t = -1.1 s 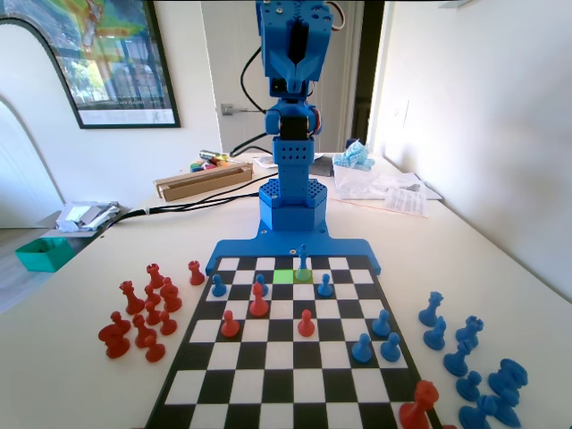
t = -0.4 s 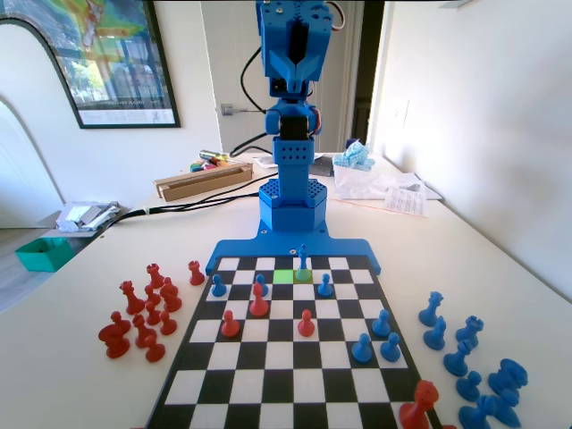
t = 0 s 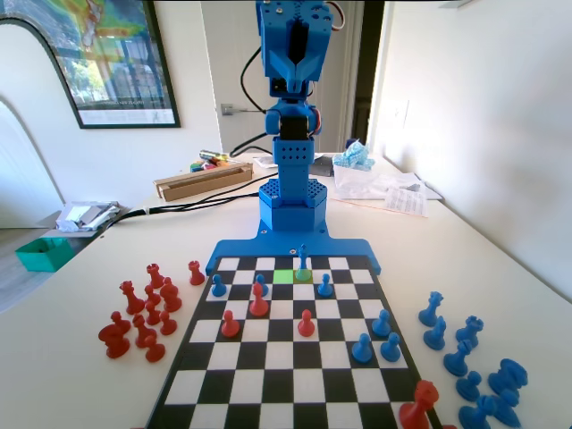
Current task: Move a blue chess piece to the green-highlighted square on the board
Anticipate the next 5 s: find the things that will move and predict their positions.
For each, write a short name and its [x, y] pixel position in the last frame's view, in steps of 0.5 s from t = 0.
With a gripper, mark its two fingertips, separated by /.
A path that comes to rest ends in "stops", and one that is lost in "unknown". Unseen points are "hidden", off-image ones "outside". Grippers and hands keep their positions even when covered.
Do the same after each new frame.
blue chess king: [303, 265] [303, 265] [303, 265] [303, 265] [303, 265] [303, 265] [303, 265] [303, 265] [303, 265] [298, 258] [292, 254]
gripper: [288, 114]/[288, 114] [299, 100]/[299, 100] [302, 120]/[302, 120] [298, 207]/[301, 204] [301, 246]/[309, 236] [300, 262]/[308, 252] [300, 275]/[308, 266] [303, 281]/[310, 271] [304, 282]/[307, 278] [303, 280]/[305, 278] [294, 270]/[296, 268]

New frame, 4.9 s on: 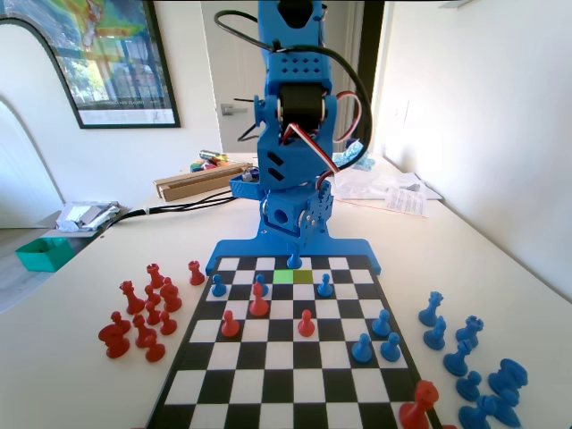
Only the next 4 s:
blue chess king: [294, 253] [284, 257] [282, 261] stops
gripper: [295, 270]/[298, 268] [281, 273]/[284, 270] [284, 280]/[287, 278] [284, 286]/[293, 278] [282, 253]/[292, 245] [284, 172]/[292, 170] [288, 121]/[289, 121] [288, 137]/[288, 137] [287, 114]/[287, 114]

